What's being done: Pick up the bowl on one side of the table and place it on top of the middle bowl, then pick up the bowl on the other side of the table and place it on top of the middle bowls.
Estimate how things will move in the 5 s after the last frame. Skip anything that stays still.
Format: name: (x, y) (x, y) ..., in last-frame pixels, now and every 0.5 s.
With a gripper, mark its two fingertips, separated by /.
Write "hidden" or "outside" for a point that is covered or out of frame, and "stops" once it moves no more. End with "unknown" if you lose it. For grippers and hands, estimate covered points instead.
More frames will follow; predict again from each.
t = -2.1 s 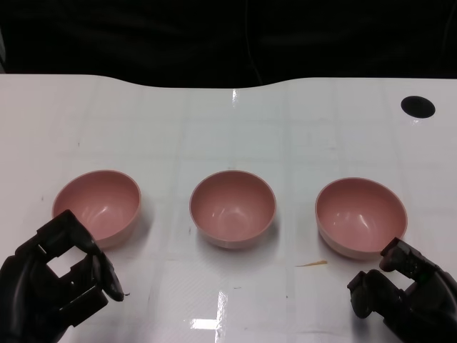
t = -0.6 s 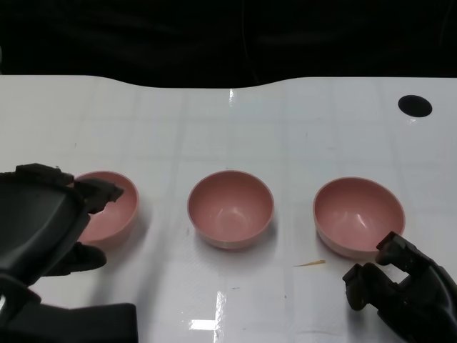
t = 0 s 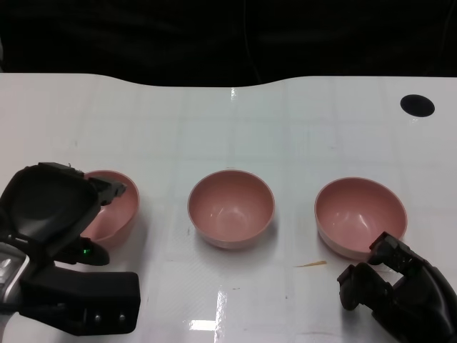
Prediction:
pink bowl: (97, 209) (97, 209) (97, 209) (98, 207) (106, 200) (117, 192) (132, 180) (150, 160) (161, 142) (178, 149) (203, 163)
left gripper: (108, 260)/(125, 188) (116, 262)/(133, 200) (113, 267)/(129, 216) (115, 258)/(128, 217) (117, 244)/(126, 214) (121, 237)/(126, 210) (128, 227)/(135, 201) (136, 208)/(147, 183) (139, 191)/(154, 168) (154, 196)/(171, 174) (175, 208)/(194, 185)

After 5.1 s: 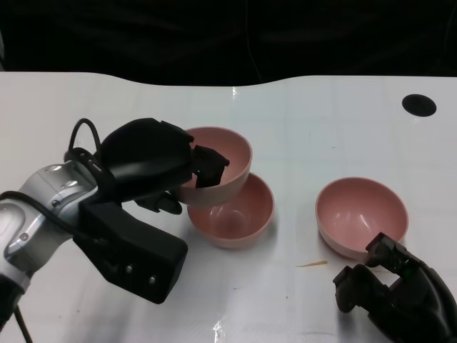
pink bowl: (210, 167) (216, 177) (216, 179) (224, 181) (231, 183) (234, 188) (238, 195) (242, 201) (232, 205) (228, 207) (228, 207)
left gripper: (181, 211)/(201, 189) (188, 220)/(208, 196) (188, 221)/(209, 197) (194, 220)/(217, 197) (200, 220)/(225, 198) (206, 226)/(228, 204) (210, 231)/(232, 214) (213, 238)/(236, 216) (217, 250)/(257, 198) (218, 257)/(263, 189) (218, 263)/(260, 189)
right gripper: (355, 271)/(343, 310) (351, 275)/(339, 316) (346, 274)/(333, 315) (345, 274)/(331, 314) (344, 273)/(330, 313) (344, 273)/(330, 313) (343, 274)/(330, 315) (344, 273)/(332, 315) (347, 273)/(336, 316) (350, 273)/(340, 316) (353, 273)/(343, 315)

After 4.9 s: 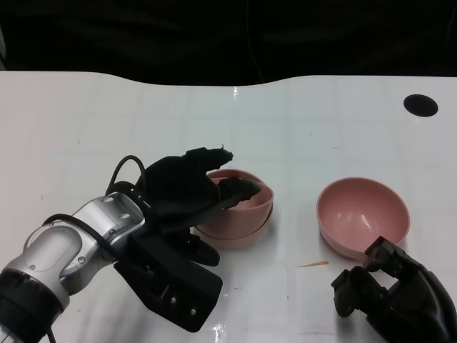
pink bowl: (361, 218) (361, 218) (361, 218) (361, 218) (361, 218) (361, 218) (361, 218) (363, 215) (363, 199) (322, 173) (281, 147)
left gripper: (218, 262)/(261, 188) (218, 266)/(258, 191) (223, 224)/(255, 157) (161, 211)/(184, 216) (132, 242)/(129, 295) (120, 263)/(112, 320) (112, 274)/(108, 328) (109, 271)/(114, 322) (109, 269)/(117, 319) stops
right gripper: (353, 273)/(343, 315) (353, 274)/(343, 316) (355, 274)/(345, 316) (360, 272)/(350, 315) (370, 265)/(351, 283) (361, 270)/(342, 243) (348, 275)/(332, 210) (346, 267)/(331, 210) (342, 250)/(330, 205) (313, 223)/(301, 182) (283, 197)/(272, 159)

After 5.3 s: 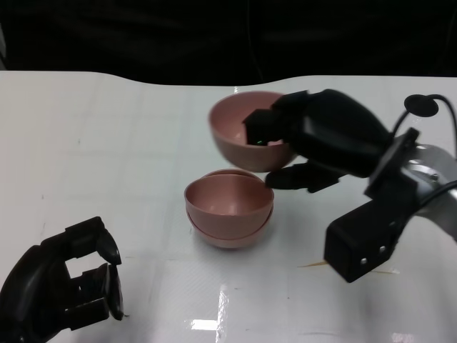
pink bowl: (228, 207) (227, 206) (226, 204) (226, 202) (227, 200) stops
pink bowl: (256, 131) (231, 162) (220, 183) (227, 187) (228, 191) (230, 194) (228, 194) stops
right gripper: (266, 181)/(255, 145) (246, 210)/(230, 177) (237, 229)/(221, 199) (242, 234)/(229, 203) (242, 237)/(229, 207) (243, 241)/(229, 210) (242, 240)/(228, 209) (242, 239)/(228, 209) (240, 242)/(227, 216) (245, 248)/(216, 209) (251, 255)/(202, 198)

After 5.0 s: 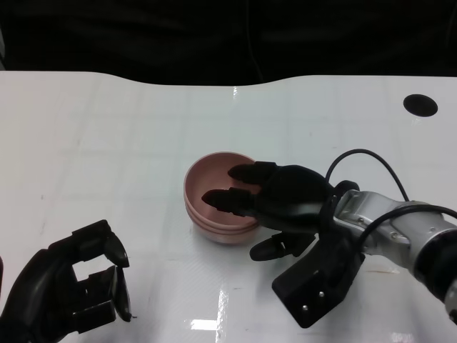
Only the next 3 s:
left gripper: (118, 269)/(129, 320) (116, 267)/(128, 318) (114, 266)/(126, 317) (110, 265)/(126, 313) (107, 263)/(125, 310) (104, 262)/(125, 307) (104, 258)/(129, 301)
right gripper: (251, 255)/(202, 198) (279, 234)/(230, 154) (290, 226)/(276, 149) (310, 240)/(296, 205) (330, 255)/(316, 261) (348, 264)/(333, 304) (357, 252)/(343, 293)

